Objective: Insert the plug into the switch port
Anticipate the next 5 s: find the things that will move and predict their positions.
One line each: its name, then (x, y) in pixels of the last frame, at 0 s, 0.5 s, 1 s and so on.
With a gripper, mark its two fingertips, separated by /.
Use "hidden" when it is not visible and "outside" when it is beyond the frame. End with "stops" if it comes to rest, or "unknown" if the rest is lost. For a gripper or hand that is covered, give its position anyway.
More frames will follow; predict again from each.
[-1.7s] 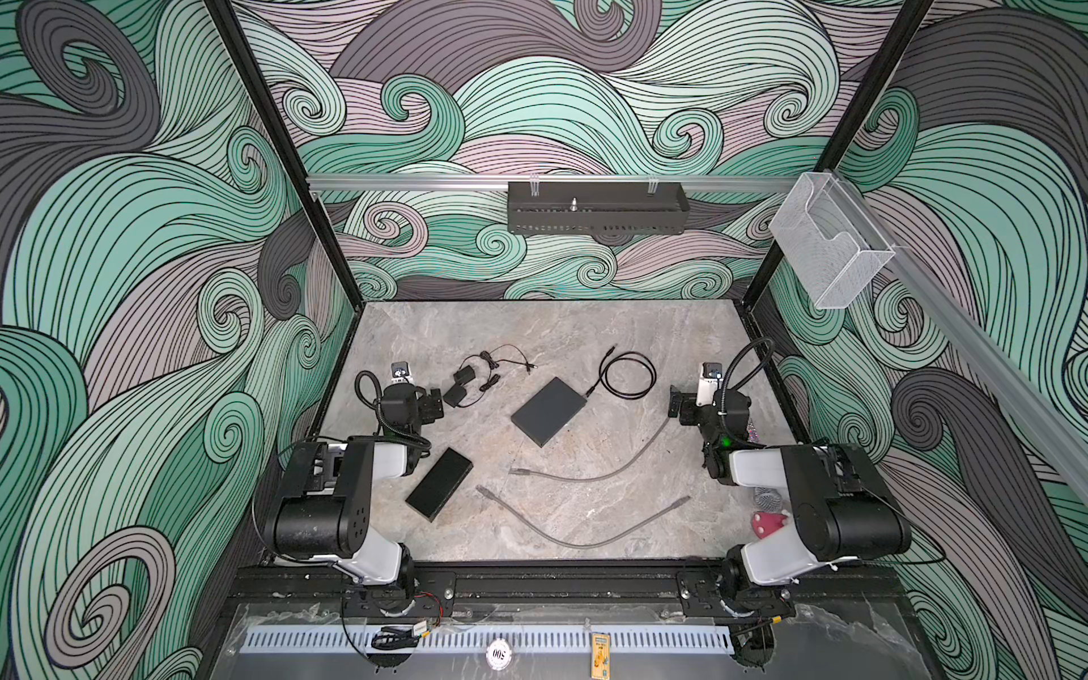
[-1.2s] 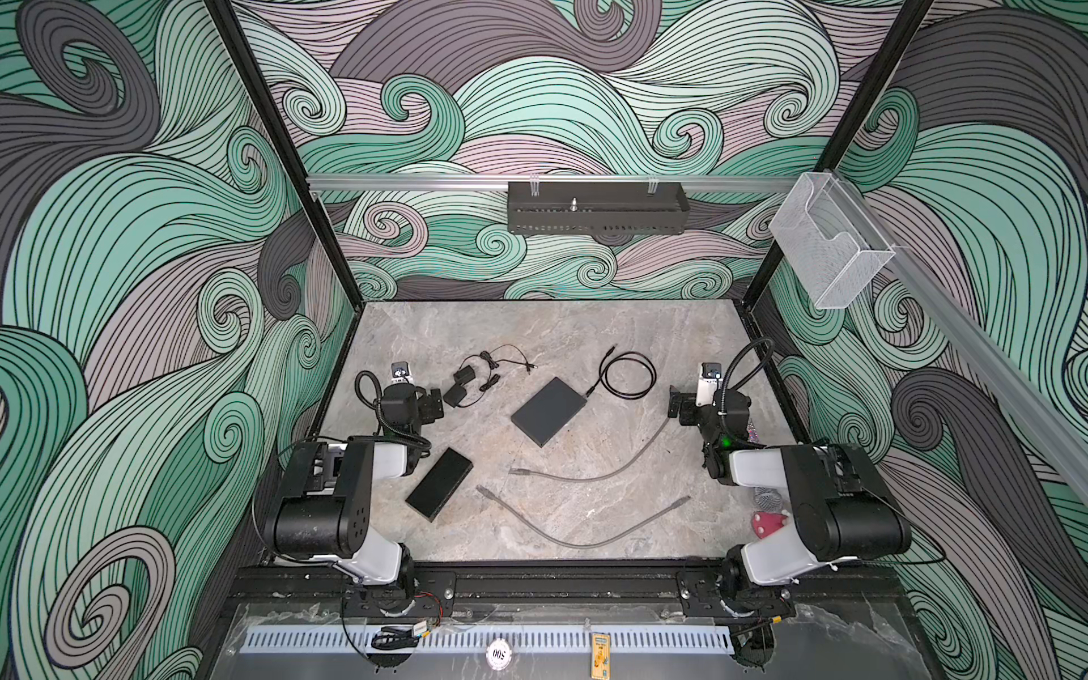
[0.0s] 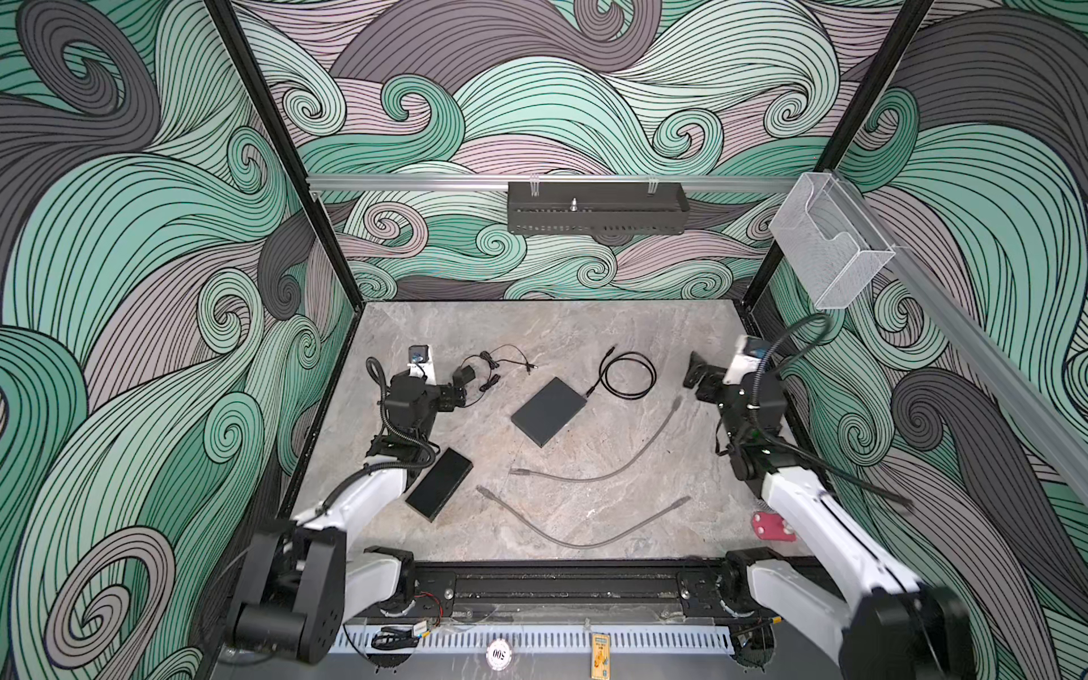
black power adapter with cord and plug: (476, 381) (476, 381) (476, 381) (476, 381) (476, 381) (476, 381) (476, 381) (476, 381) (478, 388) (478, 405) hidden
robot's left gripper: (413, 369)/(456, 368) (477, 382)/(514, 380) (415, 413)/(459, 410) (427, 434)/(468, 438) (428, 436)/(469, 441) (431, 436)/(472, 442) (432, 437)/(473, 443) (432, 437)/(473, 444) (440, 438)/(479, 444) (482, 459)/(517, 453) (500, 458)/(526, 452)
robot's right gripper: (695, 353)/(739, 364) (609, 424)/(647, 420) (562, 488)/(595, 467) (509, 403)/(531, 393) (521, 363)/(533, 361) (518, 356)/(528, 353) (522, 356)/(530, 355) (525, 357)/(526, 357) (522, 366)/(522, 366) (539, 422)/(540, 422) (531, 429)/(531, 429)

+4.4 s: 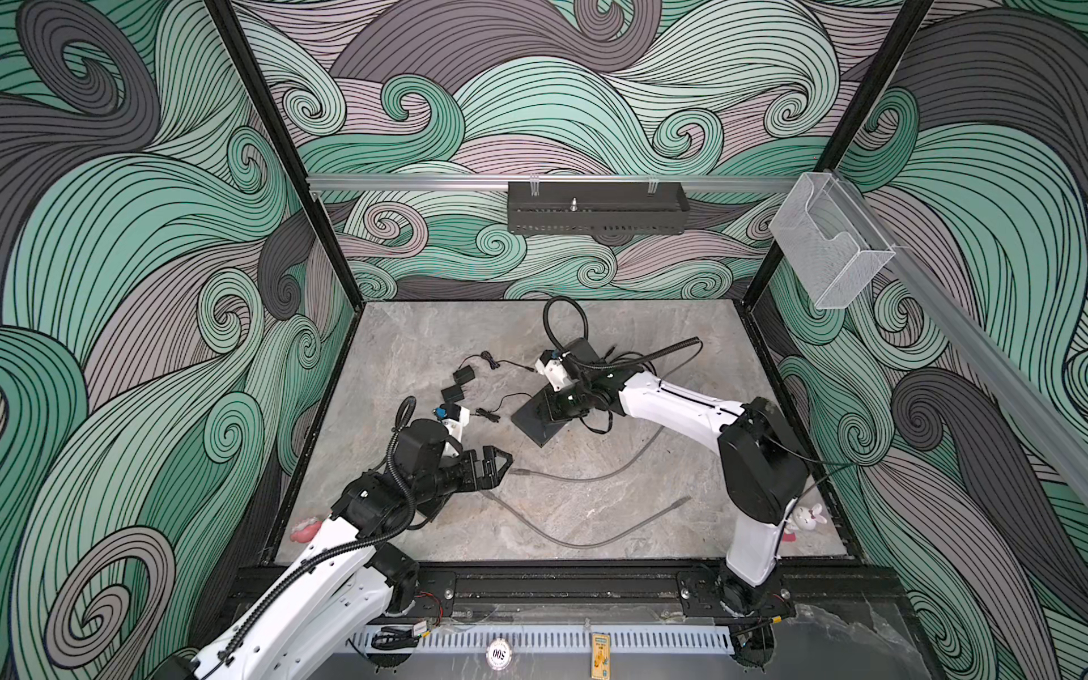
black power adapter with cord and plug: (478, 405) hidden hidden hidden hidden hidden hidden (519, 478) stops
robot's left gripper: (475, 462)/(511, 457) (498, 459)/(524, 454) (511, 455)/(531, 452) (519, 453)/(532, 451) (528, 458)/(535, 457) (532, 460)/(533, 459) (526, 427)/(528, 428) (543, 482)/(545, 484) (542, 495)/(543, 497) (545, 498)/(546, 501) (545, 503)/(545, 506)
robot's right gripper: (536, 415)/(536, 415) (530, 425)/(530, 425) (532, 430)/(533, 430) (519, 439)/(519, 439) (518, 438)/(518, 438) (519, 439)/(519, 439) (554, 435)/(563, 429) (590, 474)/(595, 462) (565, 496)/(566, 482) (552, 500)/(552, 488) (551, 505)/(551, 495)

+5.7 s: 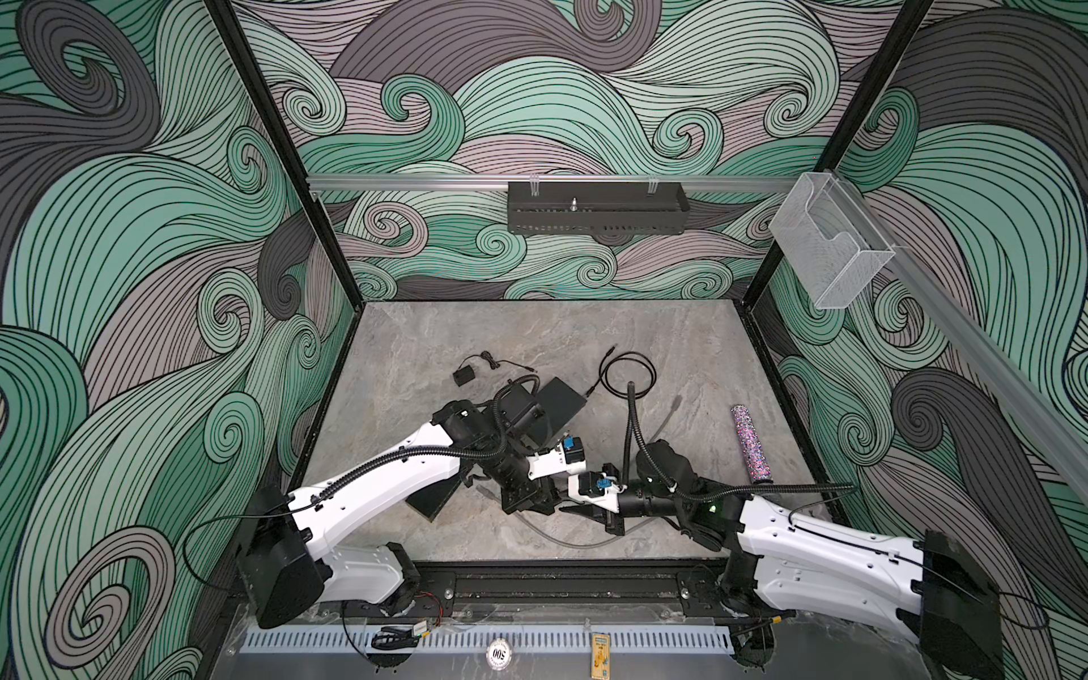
black power adapter with cord and plug: (519, 484) (519, 484) (519, 484) (519, 484) hidden hidden (554, 449) (554, 462) stops
robot's left gripper: (551, 509)/(552, 512) (553, 511)/(553, 514) (554, 513)/(554, 516) (555, 517)/(556, 520) (555, 520)/(555, 522) (509, 431)/(539, 457) (435, 446)/(479, 434) (421, 455)/(465, 450) (434, 472)/(474, 471) (447, 468)/(474, 468) (445, 457)/(487, 456)
robot's right gripper: (560, 510)/(560, 497) (561, 517)/(560, 498) (561, 513)/(561, 502) (561, 518)/(560, 507) (560, 518)/(560, 513) (565, 494)/(565, 492) (604, 415)/(605, 415) (610, 437)/(611, 436) (608, 426)/(609, 426) (613, 426)/(614, 425) (616, 430)/(617, 430)

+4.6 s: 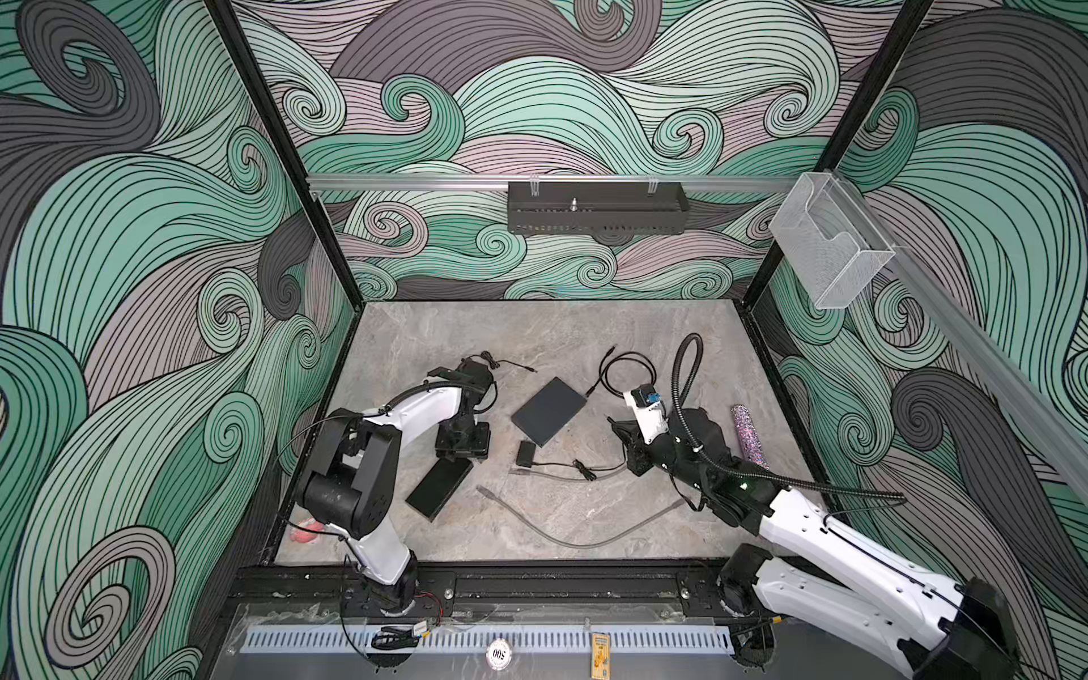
black power adapter with cord and plug: (554, 462) (554, 462) (554, 462) (554, 462) (554, 462) (554, 462) (556, 462) (564, 463) (590, 451) (627, 429) (630, 432)
small black network switch: (439, 483) (434, 489) (426, 497) (425, 490) (442, 469) (462, 451) stops
flat dark gray box: (549, 410) (549, 410) (549, 410) (549, 410) (549, 410) (549, 410) (563, 401) (586, 384) (595, 377) stops
coiled black cable: (624, 374) (624, 374) (624, 374) (624, 374) (624, 374) (624, 374) (631, 370) (645, 362) stops
robot's left gripper: (456, 460)/(482, 461) (434, 468)/(478, 463) (416, 534)/(459, 507) (417, 514)/(456, 484) (444, 468)/(481, 448) (498, 444)/(531, 430) (523, 431)/(553, 417) (565, 394)/(593, 380) (472, 397)/(512, 387) (458, 417)/(495, 432) (456, 424)/(488, 445)
robot's right gripper: (614, 426)/(615, 426) (614, 430)/(615, 430) (610, 433)/(611, 433) (611, 434)/(612, 434) (613, 433)/(614, 432) (620, 432)/(621, 431) (628, 435)/(629, 434) (632, 438)/(633, 437) (626, 367)/(628, 366) (666, 372)/(667, 372) (651, 401)/(653, 400)

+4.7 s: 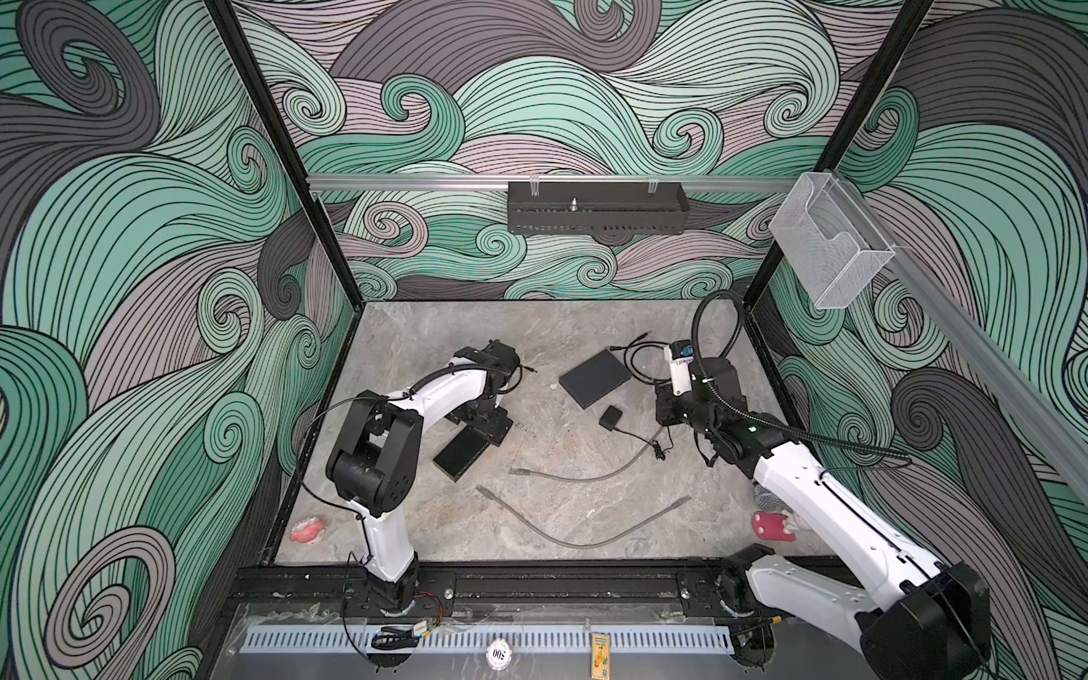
black power adapter with cord and plug: (631, 430) (629, 433) (629, 433) (628, 434) (627, 435) (627, 435) (614, 437) (607, 440) (601, 439) stops
small black network switch: (466, 447) (466, 447) (473, 449) (483, 441) (493, 433) (494, 434) (496, 432) (496, 432) (496, 432) (490, 431) (486, 430)
robot's left gripper: (459, 423)/(493, 442) (453, 431)/(485, 448) (469, 440)/(491, 451) (505, 434)/(513, 457) (505, 424)/(500, 449) (511, 420)/(503, 457) (460, 324)/(502, 340) (459, 418)/(478, 400) (460, 421)/(475, 407) (453, 427)/(470, 413) (448, 422)/(466, 410)
robot's right gripper: (658, 390)/(659, 390) (650, 402)/(651, 402) (651, 405)/(652, 404) (649, 406)/(650, 406) (625, 418)/(626, 418) (623, 419)/(624, 419) (593, 392)/(594, 391) (560, 454)/(560, 453) (539, 453)/(540, 452) (536, 450)/(536, 449) (520, 453)/(521, 451)

